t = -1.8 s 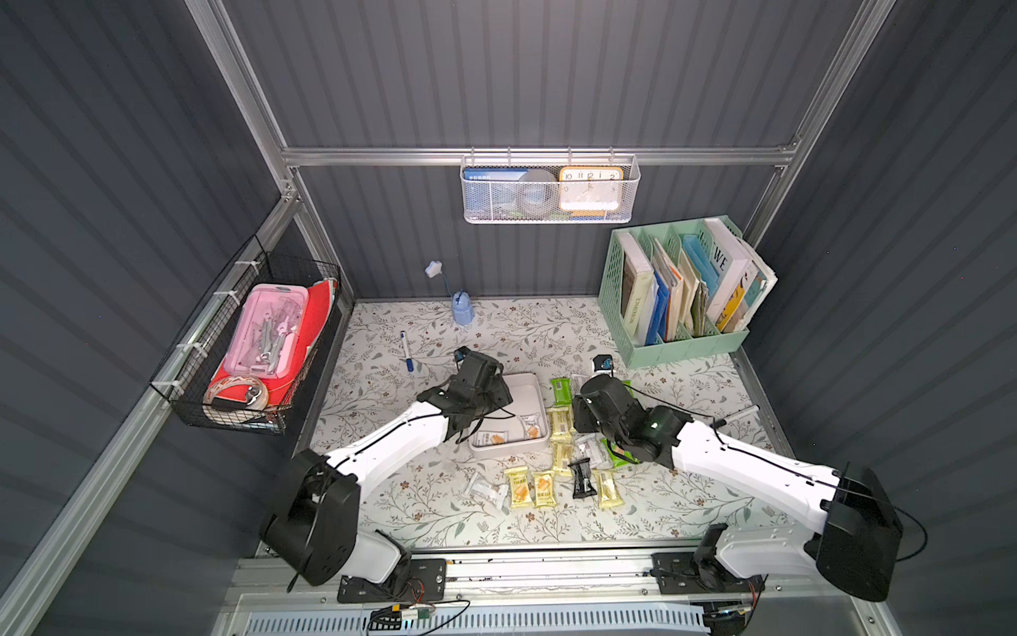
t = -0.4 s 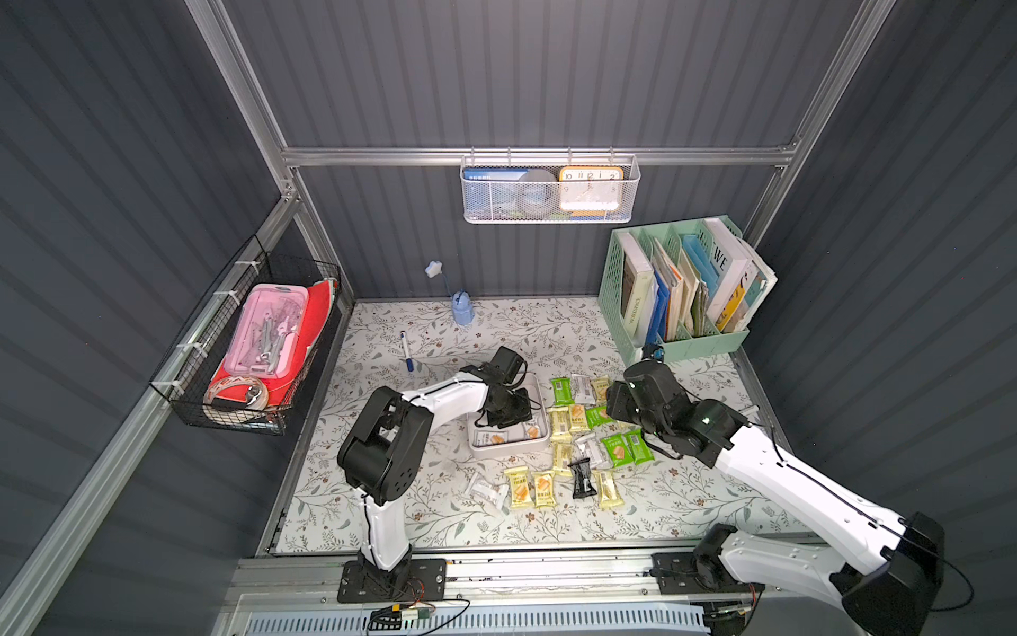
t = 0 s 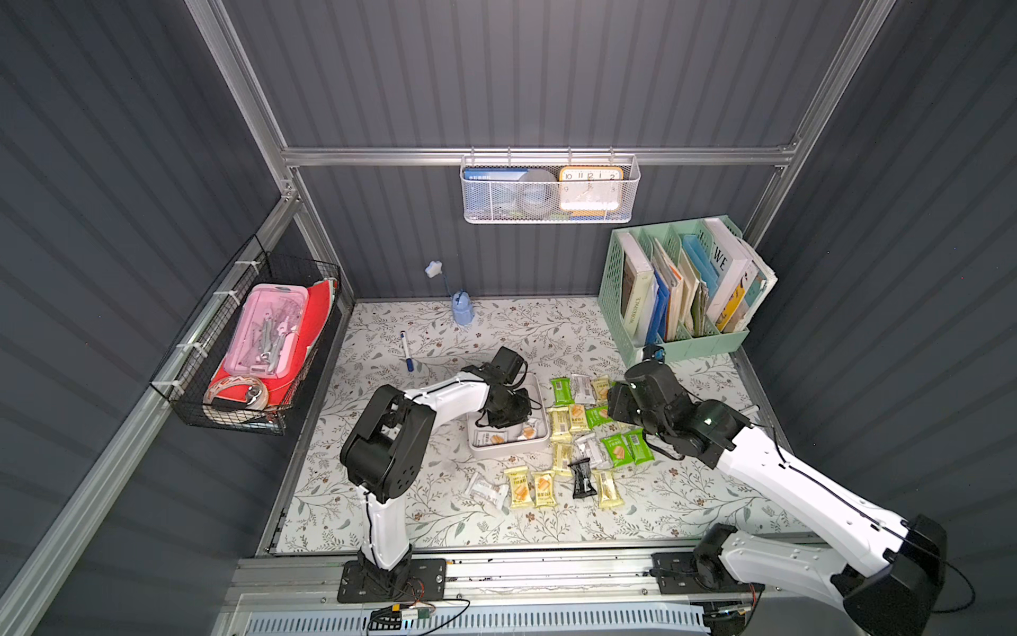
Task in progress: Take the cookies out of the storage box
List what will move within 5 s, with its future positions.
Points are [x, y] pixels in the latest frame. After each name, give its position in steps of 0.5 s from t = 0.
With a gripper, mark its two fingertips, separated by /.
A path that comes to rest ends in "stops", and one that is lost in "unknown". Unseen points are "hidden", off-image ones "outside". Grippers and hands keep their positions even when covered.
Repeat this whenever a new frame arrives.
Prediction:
white and orange cookie packet: [529, 429] [521, 423] [489, 401] [460, 442] [454, 460] stops
left gripper: [521, 425]/[529, 420] [520, 410]/[526, 407] [485, 390]/[489, 385] [457, 428]/[462, 423] [449, 450]/[457, 442] [447, 447]/[459, 436] [444, 420]/[455, 409] [427, 397]/[439, 387] [419, 387]/[432, 380] [421, 382]/[434, 376] [422, 378]/[434, 372]
right gripper: [612, 415]/[610, 397] [618, 413]/[617, 393] [604, 413]/[602, 396] [593, 412]/[590, 396] [589, 411]/[586, 395] [578, 405]/[575, 388] [543, 407]/[536, 391] [507, 425]/[494, 413] [495, 437]/[481, 427] stops

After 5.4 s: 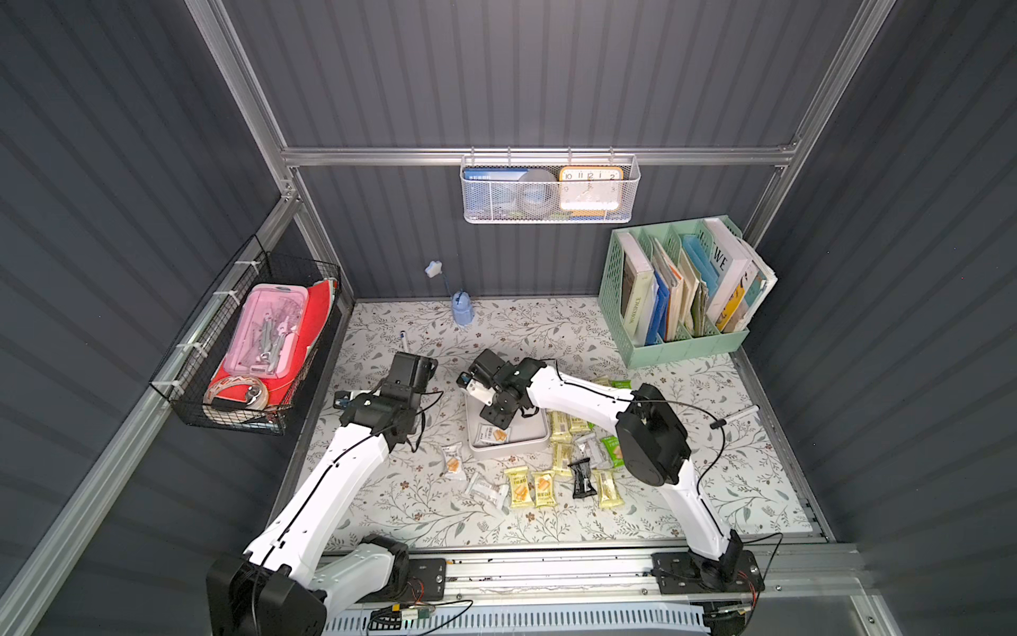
white and orange cookie packet: [493, 434] hidden hidden hidden hidden hidden hidden hidden [601, 453] stops
left gripper: [423, 375]/[435, 369] [421, 373]/[434, 367] [420, 371]/[433, 365] [419, 370]/[431, 364] [418, 369]/[431, 364] [418, 365]/[431, 361] [419, 362]/[432, 357] [422, 358]/[435, 354] stops
right gripper: [496, 428]/[481, 418] [496, 432]/[481, 423] [496, 436]/[481, 427] [497, 437]/[485, 430] [496, 437]/[489, 432] [496, 428]/[489, 423] [517, 428]/[510, 425] [552, 435]/[545, 432] [587, 441]/[580, 440] [601, 444]/[594, 444] [601, 441]/[594, 441]

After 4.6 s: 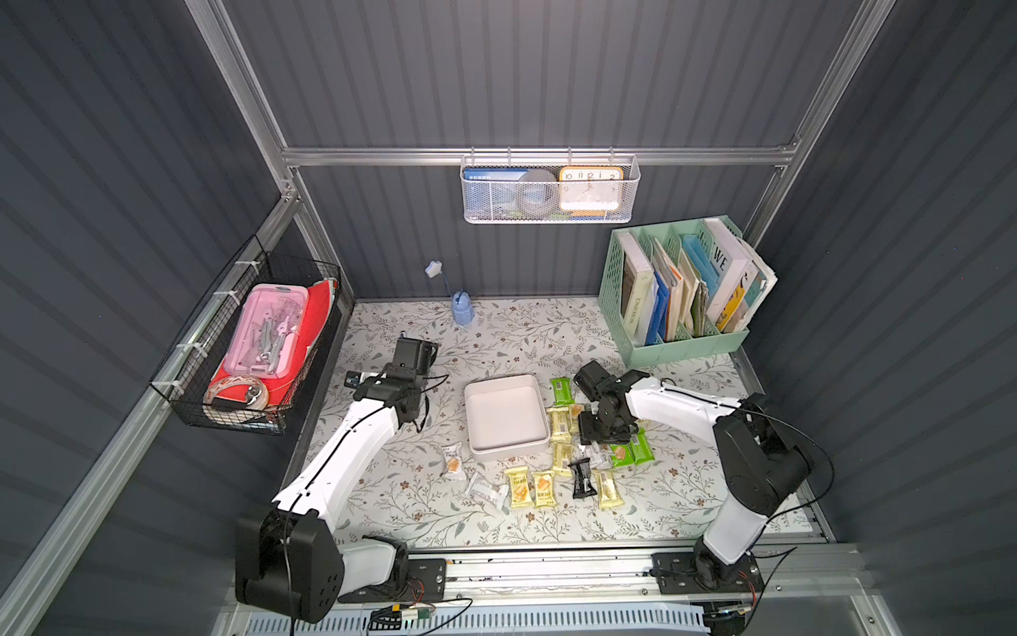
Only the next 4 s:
white and orange cookie packet: [601, 452] [599, 447] [612, 440] [642, 430] [664, 447] stops
left gripper: [424, 353]/[437, 350] [423, 353]/[435, 350] [422, 352]/[435, 349] [422, 351]/[434, 348] [425, 350]/[438, 348] [430, 355]/[445, 360] [416, 367]/[429, 377] [412, 369]/[426, 374] [402, 366]/[415, 363]
right gripper: [601, 444]/[594, 444] [601, 440]/[594, 440] [612, 434]/[605, 433] [642, 426]/[635, 422] [665, 440]/[655, 431] [676, 414]/[668, 402] [667, 409]/[671, 388] [659, 399]/[663, 380] [648, 399]/[651, 378]

